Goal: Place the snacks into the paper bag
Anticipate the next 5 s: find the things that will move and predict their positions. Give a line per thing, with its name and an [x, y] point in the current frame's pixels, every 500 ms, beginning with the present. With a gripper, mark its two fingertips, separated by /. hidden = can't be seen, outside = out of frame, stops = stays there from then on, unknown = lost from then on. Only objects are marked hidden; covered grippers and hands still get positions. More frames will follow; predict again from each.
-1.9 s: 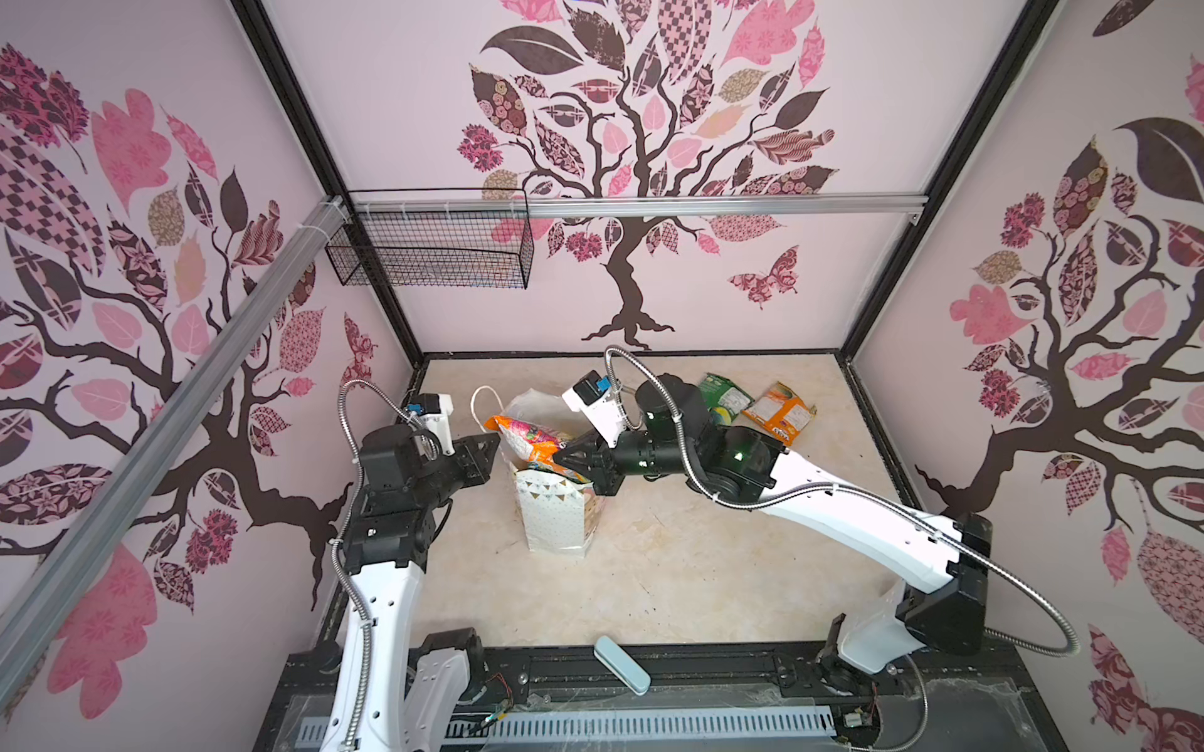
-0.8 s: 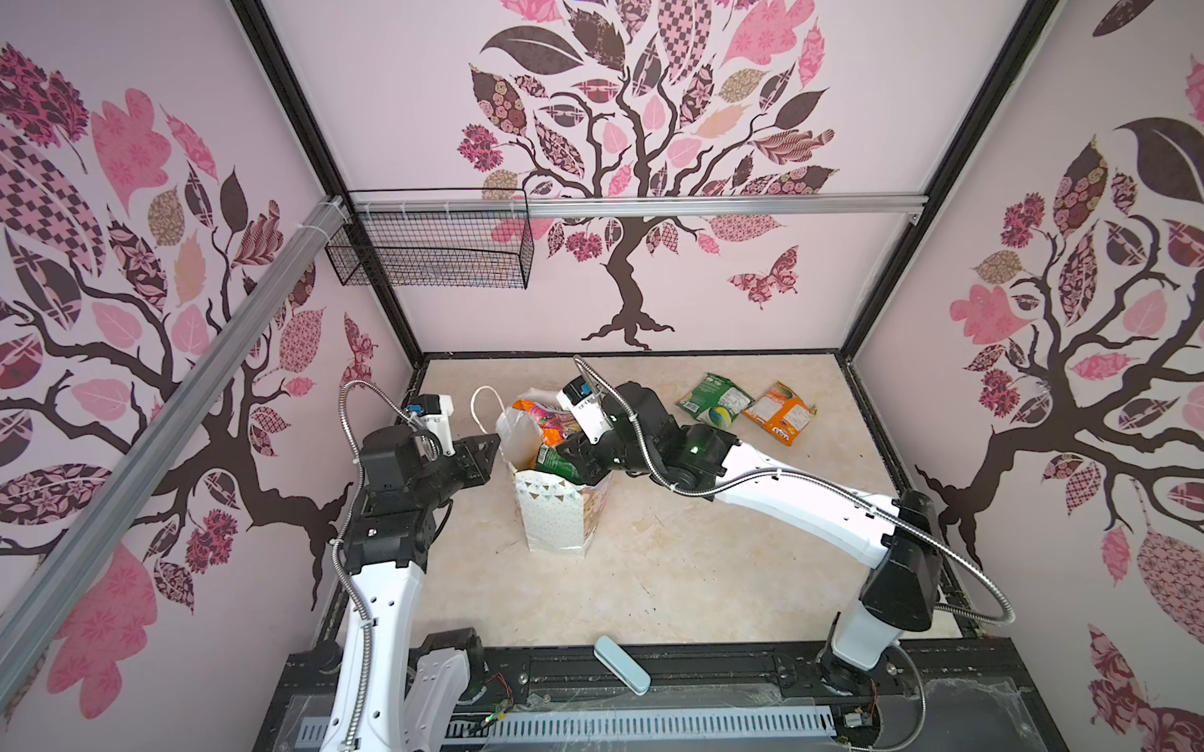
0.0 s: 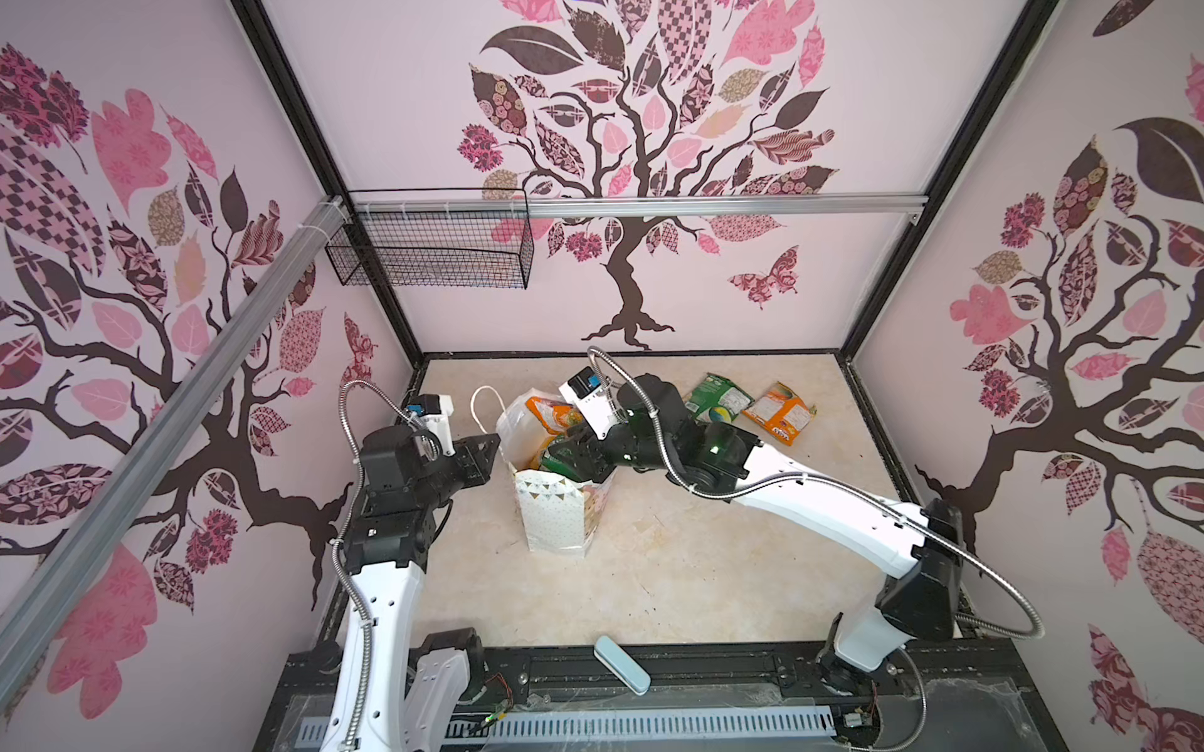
orange and pink snack packet: [555, 417] [562, 423] [563, 423] [563, 423] [566, 428] [572, 438] stops
left gripper: [502, 438]/[502, 444] [481, 412]/[478, 430] [536, 408]/[529, 429] [558, 404]/[552, 420] [575, 394]/[569, 410] [577, 406]/[573, 421] [564, 422]/[560, 437] [554, 413]/[550, 429] [544, 403]/[541, 420] [498, 407]/[497, 427] [489, 415]/[486, 436]
right gripper: [557, 438]/[563, 462] [634, 385]/[653, 417] [615, 448]/[643, 477] [590, 441]/[612, 464] [593, 435]/[603, 446] [601, 428]/[605, 434] [608, 423]/[612, 429] [612, 416]/[622, 429] [616, 410]/[631, 429] [680, 376]/[691, 402] [714, 379]/[722, 407]

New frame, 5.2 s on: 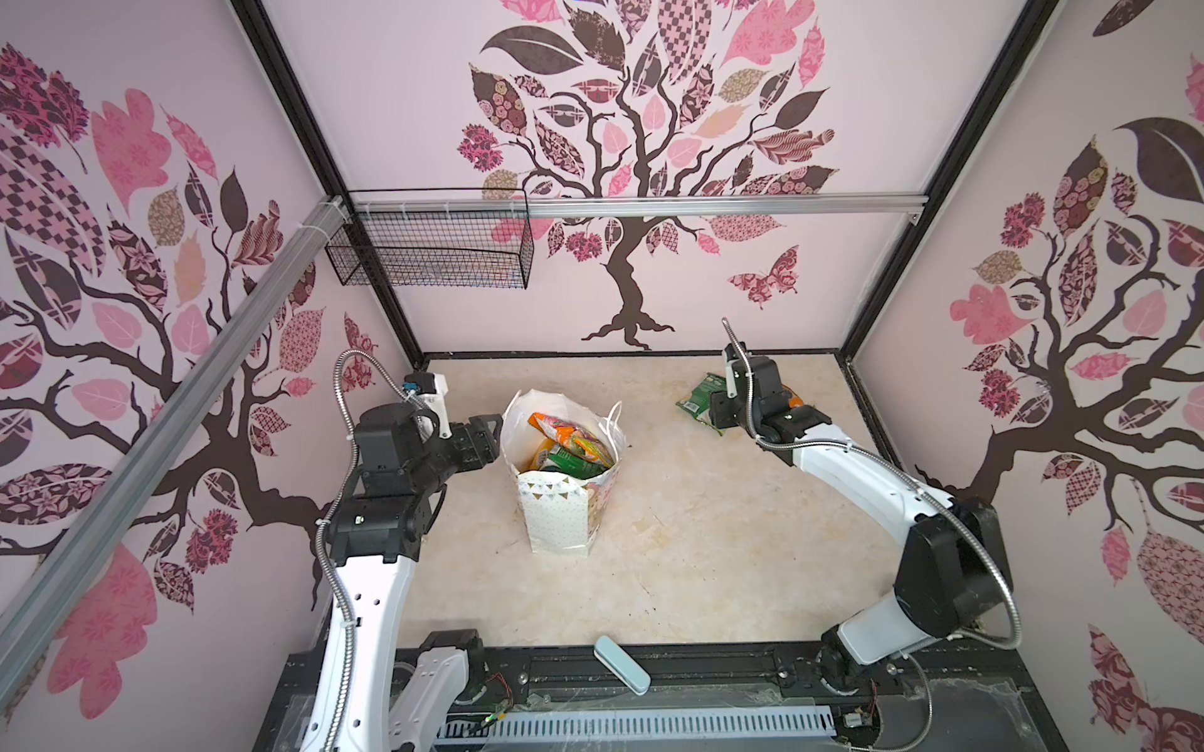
green snack packet: [715, 400] [715, 400] [715, 400] [715, 400] [715, 400] [714, 401] [711, 402] [689, 403] [687, 396] [676, 384] [658, 373]
right gripper: [709, 397]/[717, 423] [701, 408]/[708, 431] [696, 412]/[704, 434] [694, 414]/[702, 436] [694, 415]/[702, 432] [697, 416]/[703, 425] [702, 417]/[705, 425] [703, 399]/[705, 407] [710, 384]/[712, 391] [706, 368]/[707, 375] [695, 351]/[695, 358]

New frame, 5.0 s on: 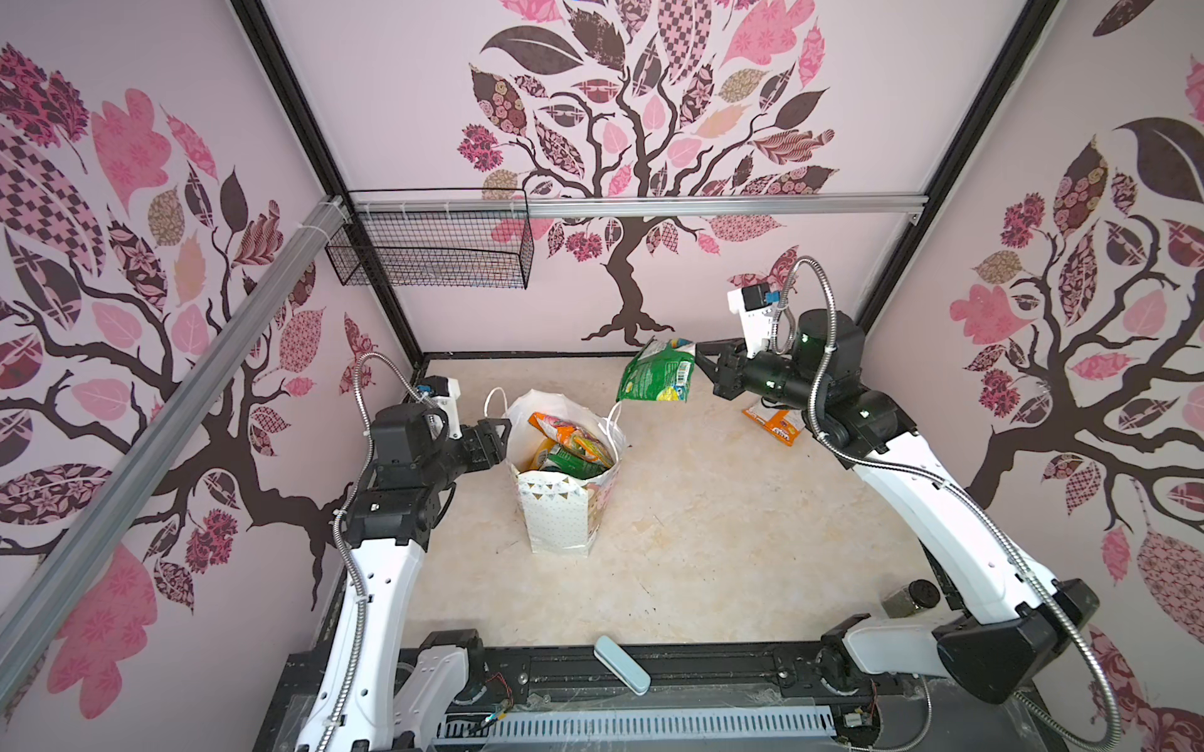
green snack packet: [657, 372] [653, 359] [608, 384] [585, 411] [571, 430] [562, 437] [543, 452] [534, 440] stops
left gripper: [512, 423]/[510, 429] [512, 423]/[510, 429] [510, 423]/[508, 429] [510, 423]/[508, 429] [510, 423]/[508, 429] [509, 424]/[507, 429] [512, 421]/[509, 431] [535, 402]/[528, 427] [527, 417]/[522, 440] [519, 432]/[517, 453] [516, 429]/[515, 447]
right gripper: [694, 350]/[694, 357] [694, 329]/[696, 337] [638, 340]/[641, 348] [604, 364]/[607, 371] [577, 380]/[581, 386] [563, 382]/[570, 389] [558, 394]/[580, 408] [606, 378]/[624, 395] [663, 389]/[676, 407] [720, 400]/[728, 419] [719, 406]/[728, 423]

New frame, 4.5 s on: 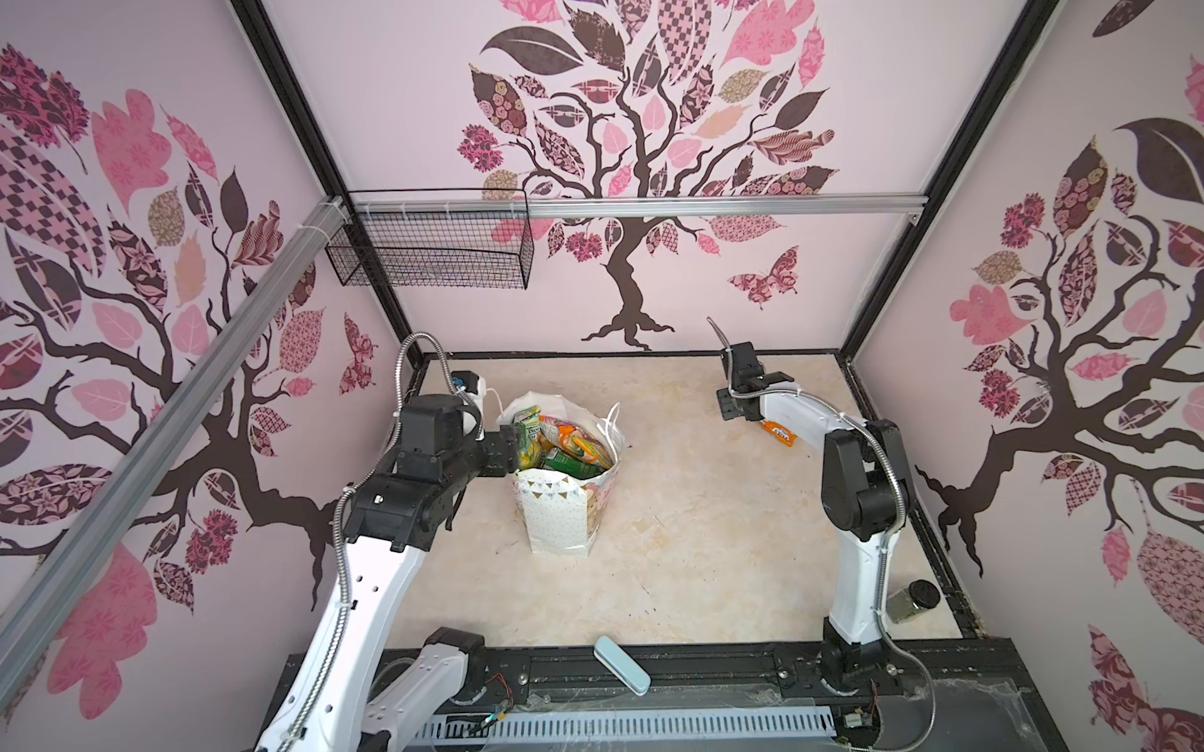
orange Fox's candy packet: [779, 412] [779, 412] [779, 412] [778, 412] [771, 409] [748, 400] [758, 390] [728, 368] [636, 384] [604, 396] [585, 411]
right gripper: [720, 400]/[728, 419] [719, 406]/[728, 423] [719, 409]/[729, 426] [722, 408]/[732, 422] [731, 401]/[737, 410] [743, 374]/[747, 382] [745, 356]/[751, 364] [720, 324]/[724, 335] [633, 321]/[639, 333] [595, 329]/[603, 341] [565, 348]/[574, 359]

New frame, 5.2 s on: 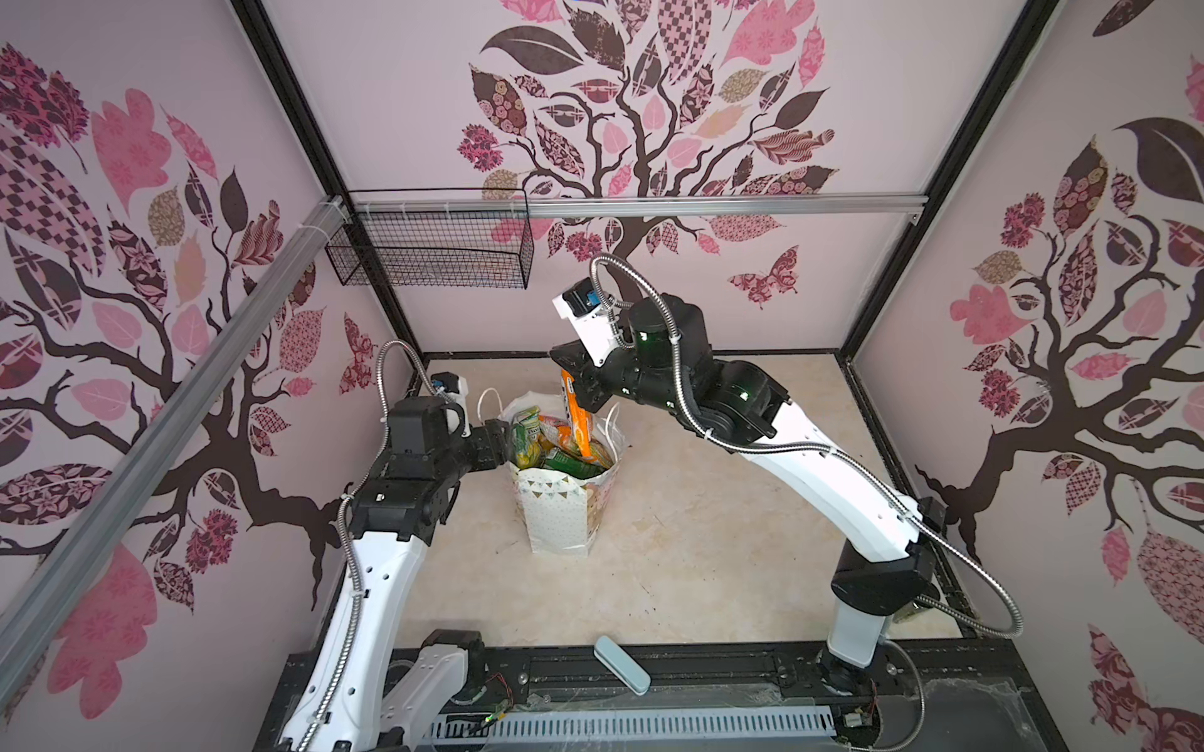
white paper bag: [559, 470] [559, 470] [559, 470] [560, 470] [561, 470] [561, 470] [561, 470] [566, 472] [571, 472] [582, 470] [593, 468]
orange Fox's candy packet: [578, 417] [571, 427] [564, 439] [561, 440] [561, 434] [562, 434] [578, 432] [595, 440] [588, 443] [596, 441] [607, 439]
left gripper: [512, 429]/[512, 436] [512, 429]/[512, 436] [512, 429]/[512, 436] [526, 423]/[524, 436] [552, 418]/[549, 435] [563, 418]/[560, 433] [579, 419]/[576, 434] [602, 432]/[598, 446] [590, 421]/[587, 436] [558, 417]/[558, 431] [523, 414]/[526, 428]
right gripper: [553, 355]/[563, 367] [550, 369]/[563, 384] [533, 391]/[555, 412] [591, 390]/[615, 419] [658, 402]/[683, 434] [625, 442]/[657, 470] [600, 442]/[608, 449] [615, 423]/[621, 431] [624, 416]/[629, 424] [661, 409]/[665, 426] [703, 401]/[705, 430]

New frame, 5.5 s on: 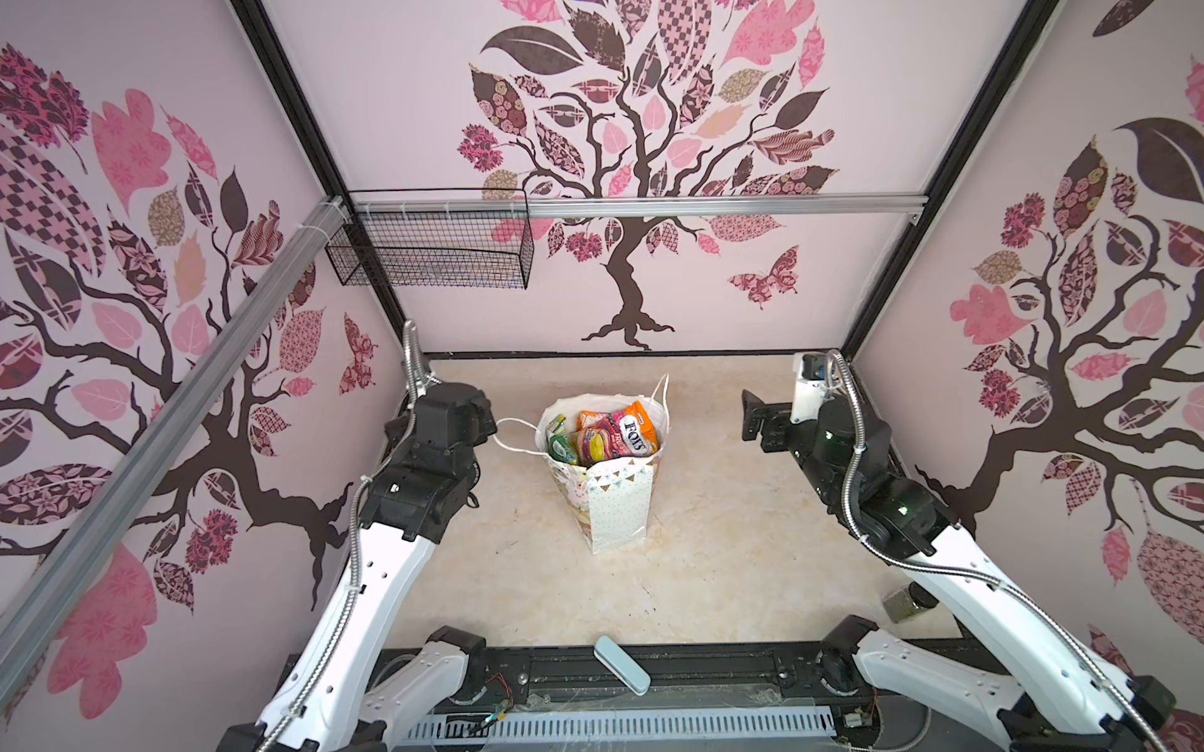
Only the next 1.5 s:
left gripper: [487, 412]/[495, 425] [476, 455]/[500, 457] [446, 465]/[501, 451] [438, 468]/[502, 447]
right gripper: [745, 393]/[745, 434] [779, 464]/[776, 490] [781, 457]/[773, 487] [773, 444]/[766, 478]

